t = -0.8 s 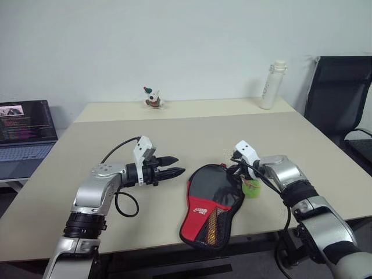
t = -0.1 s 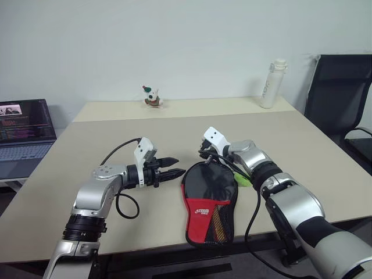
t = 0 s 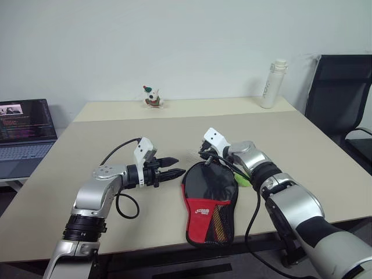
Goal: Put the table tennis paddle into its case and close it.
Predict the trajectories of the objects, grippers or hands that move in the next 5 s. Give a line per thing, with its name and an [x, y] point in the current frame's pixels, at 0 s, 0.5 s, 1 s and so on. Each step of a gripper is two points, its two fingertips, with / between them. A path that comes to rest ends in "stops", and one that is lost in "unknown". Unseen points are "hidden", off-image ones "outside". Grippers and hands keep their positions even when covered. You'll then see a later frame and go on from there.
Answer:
red and black paddle case: [210, 202] [211, 202] [212, 202] [214, 203] [216, 203] [217, 203] [218, 204] [221, 205] [223, 206] stops
green plush zipper charm: [244, 178] [245, 178] [246, 178] [248, 179] [249, 180] [250, 180] [252, 182] [261, 200] [258, 228] hidden hidden
left gripper: [179, 160]/[186, 171] [185, 162]/[191, 173] [191, 165]/[196, 176] [206, 173]/[210, 185] [218, 179]/[222, 192] [221, 180]/[225, 193] [224, 181]/[229, 194] [227, 182]/[232, 195] [230, 182]/[235, 195] [231, 183]/[237, 196] [233, 183]/[238, 197]
right gripper: [204, 161]/[207, 165] [212, 159]/[207, 169] [223, 158]/[210, 174] [244, 164]/[234, 183] [261, 169]/[253, 191] [254, 174]/[250, 186] [251, 181]/[250, 186] [263, 199]/[262, 204] [261, 232]/[261, 238] [259, 258]/[259, 261] [258, 271]/[257, 278]

